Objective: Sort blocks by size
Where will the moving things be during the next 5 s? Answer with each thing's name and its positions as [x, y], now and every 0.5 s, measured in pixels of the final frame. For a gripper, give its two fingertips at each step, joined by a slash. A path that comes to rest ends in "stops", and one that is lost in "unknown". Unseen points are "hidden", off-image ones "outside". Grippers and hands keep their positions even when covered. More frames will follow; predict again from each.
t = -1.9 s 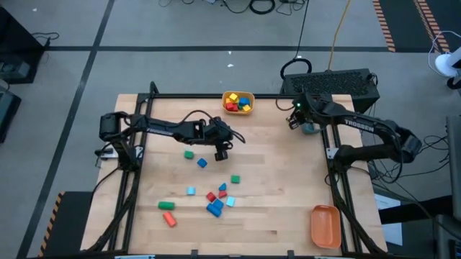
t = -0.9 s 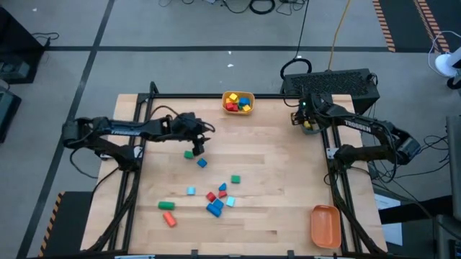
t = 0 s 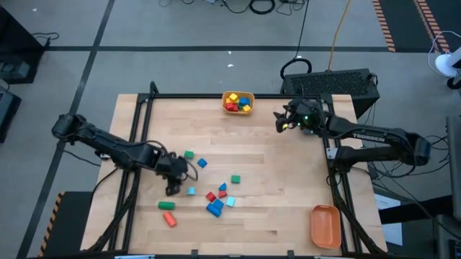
green cylinder: [166, 206] [166, 206] [166, 206] [166, 206] hidden hidden hidden hidden [217, 161] [227, 156] [232, 160]
robot's left gripper: [182, 176]/[183, 184] [172, 196]/[171, 204] [171, 199]/[170, 208] [169, 200]/[169, 209] [173, 195]/[173, 202] [180, 187]/[180, 193] [191, 178]/[191, 185] [206, 168]/[206, 174] [218, 158]/[219, 164] [231, 152]/[231, 158] [237, 162]/[236, 168]
robot's right gripper: [273, 112]/[282, 106] [262, 119]/[270, 113] [258, 120]/[266, 113] [257, 124]/[264, 117] [255, 133]/[262, 126] [254, 142]/[260, 134] [254, 148]/[259, 139] [254, 149]/[259, 140] [253, 149]/[258, 139] [247, 150]/[249, 138] [245, 165]/[242, 152]

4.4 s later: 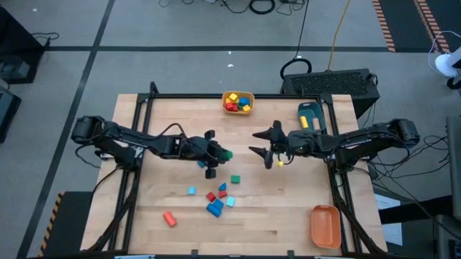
green cylinder: [225, 155] [231, 159] [235, 162] [237, 163] [238, 163] [240, 163] hidden hidden hidden hidden hidden
robot's left gripper: [228, 152]/[229, 159] [237, 162]/[236, 168] [240, 161]/[239, 167] [241, 162]/[240, 168] [241, 162]/[239, 169] [240, 155]/[239, 164] [237, 153]/[237, 162] [233, 151]/[234, 159] [233, 149]/[234, 158] [223, 149]/[225, 158] [213, 159]/[215, 168]
robot's right gripper: [249, 147]/[252, 136] [245, 161]/[244, 148] [241, 170]/[236, 159] [239, 170]/[233, 160] [237, 166]/[235, 161] [251, 152]/[249, 147] [279, 129]/[281, 124] [301, 122]/[304, 117] [306, 114]/[311, 109] [299, 112]/[309, 104] [273, 117]/[281, 108]

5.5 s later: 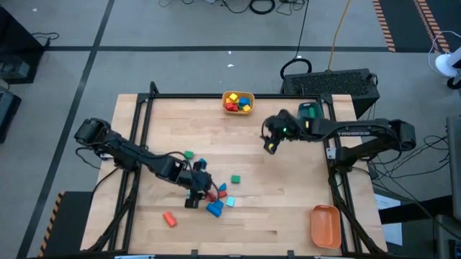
blue cylinder: [214, 210] [214, 210] [213, 210] [214, 208] [216, 205] [221, 201] [227, 197] [234, 193] [241, 192] stops
robot's left gripper: [209, 184]/[208, 195] [213, 201]/[208, 212] [216, 208]/[211, 218] [216, 205]/[212, 214] [216, 204]/[214, 211] [222, 205]/[221, 211] [228, 197]/[227, 204] [238, 190]/[237, 196] [243, 192]/[242, 198] stops
robot's right gripper: [259, 136]/[264, 126] [242, 163]/[245, 152] [240, 178]/[242, 166] [240, 184]/[242, 172] [239, 187]/[241, 174] [240, 191]/[240, 177] [243, 201]/[240, 187] [244, 201]/[241, 188] [243, 198]/[241, 186] [242, 195]/[241, 189] [242, 195]/[241, 189]

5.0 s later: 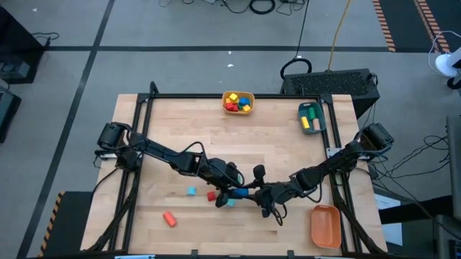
blue cylinder: [241, 192] [241, 192] [241, 188] [246, 184] [265, 165] [295, 133] hidden hidden hidden [306, 113] [306, 113]
robot's left gripper: [244, 189]/[242, 198] [244, 189]/[242, 198] [243, 189]/[242, 198] [241, 180]/[241, 188] [234, 163]/[236, 172] [228, 153]/[231, 162] [226, 152]/[228, 162] [226, 147]/[228, 157] [222, 150]/[225, 159] [217, 160]/[219, 170] [197, 170]/[199, 180]
robot's right gripper: [242, 195]/[241, 189] [242, 195]/[241, 189] [242, 191]/[242, 185] [247, 188]/[247, 182] [267, 167]/[268, 162] [297, 133]/[302, 129] [304, 122]/[309, 119] [306, 114]/[312, 111] [305, 113]/[313, 109] [289, 122]/[295, 118] [272, 142]/[277, 136]

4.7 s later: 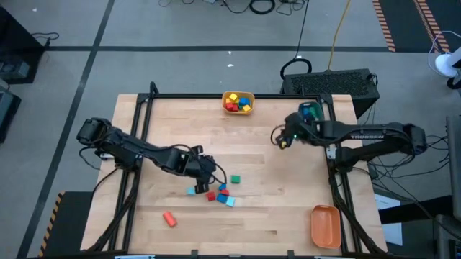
orange-red cylinder: [169, 219] [169, 219] [169, 219] hidden hidden hidden hidden hidden [230, 194] [232, 194] [235, 190]
robot's left gripper: [211, 165]/[212, 174] [189, 181]/[189, 191] [172, 202]/[175, 212] [171, 210]/[168, 220] [170, 214]/[166, 224] [172, 211]/[168, 219] [181, 205]/[180, 211] [202, 199]/[201, 205] [227, 192]/[227, 199] [233, 191]/[232, 198] [233, 190]/[232, 199]
robot's right gripper: [280, 129]/[287, 125] [267, 151]/[271, 145] [258, 168]/[262, 161] [253, 173]/[257, 166] [252, 174]/[255, 166] [252, 174]/[255, 166] [250, 180]/[252, 172] [242, 192]/[243, 183] [232, 199]/[232, 189] [230, 198]/[231, 187] [230, 196]/[231, 190]

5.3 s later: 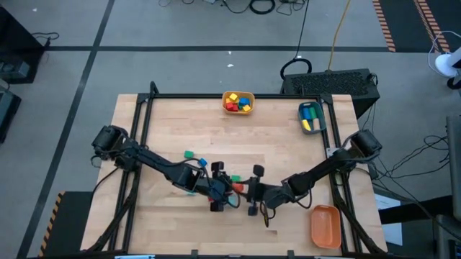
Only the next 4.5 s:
orange-red cylinder: [236, 187] [254, 165] hidden hidden hidden hidden hidden hidden [313, 115] [313, 115]
robot's left gripper: [233, 183]/[232, 194] [232, 170]/[233, 180] [232, 158]/[235, 169] [232, 151]/[234, 161] [230, 141]/[232, 151] [223, 144]/[225, 154] [225, 142]/[228, 151] [225, 146]/[228, 156] [218, 163]/[221, 173] [208, 165]/[210, 175]
robot's right gripper: [234, 189]/[235, 183] [266, 154]/[269, 149] [298, 125]/[302, 122] [302, 114]/[307, 111] [308, 115]/[314, 112] [306, 112]/[318, 108] [307, 101]/[318, 97] [297, 107]/[306, 103] [276, 129]/[283, 122] [261, 149]/[267, 141]

